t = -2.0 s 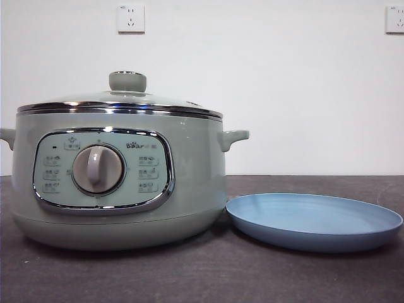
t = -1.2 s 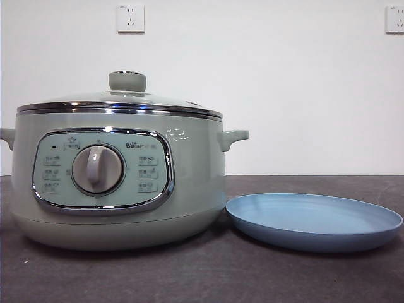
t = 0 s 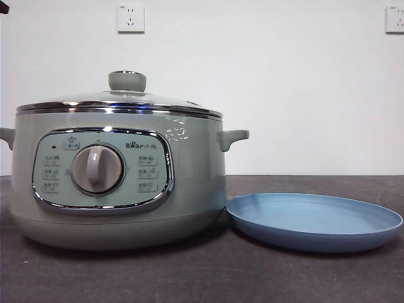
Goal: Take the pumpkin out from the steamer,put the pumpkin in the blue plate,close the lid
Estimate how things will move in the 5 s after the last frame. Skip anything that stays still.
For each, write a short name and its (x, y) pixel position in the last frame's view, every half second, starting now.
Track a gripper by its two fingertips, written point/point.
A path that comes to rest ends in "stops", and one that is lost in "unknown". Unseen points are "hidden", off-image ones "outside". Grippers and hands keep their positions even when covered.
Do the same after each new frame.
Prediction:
glass lid with knob: (121, 100) (121, 100) (121, 100) (121, 100) (121, 100) (103, 63) (71, 4) hidden hidden hidden hidden
left gripper: (8, 11)/(25, 0) (53, 32)/(83, 1) (97, 70)/(134, 49) (112, 92)/(156, 82) (118, 90)/(145, 87) (101, 45)/(128, 42) outside outside outside outside outside
right gripper: outside outside outside outside outside outside (298, 16)/(335, 54) (198, 4)/(245, 54) (98, 62)/(158, 84) (89, 157)/(154, 165) (109, 115)/(167, 99)

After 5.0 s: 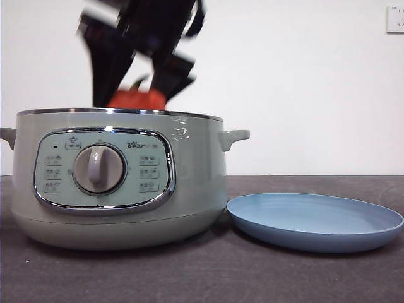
glass lid with knob: hidden hidden hidden hidden hidden (77, 23) (108, 83) (121, 100) stops
small orange pumpkin: (134, 109) (320, 31) (333, 159) (321, 204) stops
left gripper: outside outside outside outside outside outside (109, 71)/(137, 68) (118, 90)/(146, 88) (116, 91)/(148, 87) (115, 71)/(152, 60) (99, 49)/(133, 35)
right gripper: (101, 119)/(159, 103) (285, 33)/(351, 22) (296, 163)/(364, 150) (284, 208)/(349, 197) (281, 207)/(353, 199) (296, 55)/(358, 72) outside outside outside outside outside

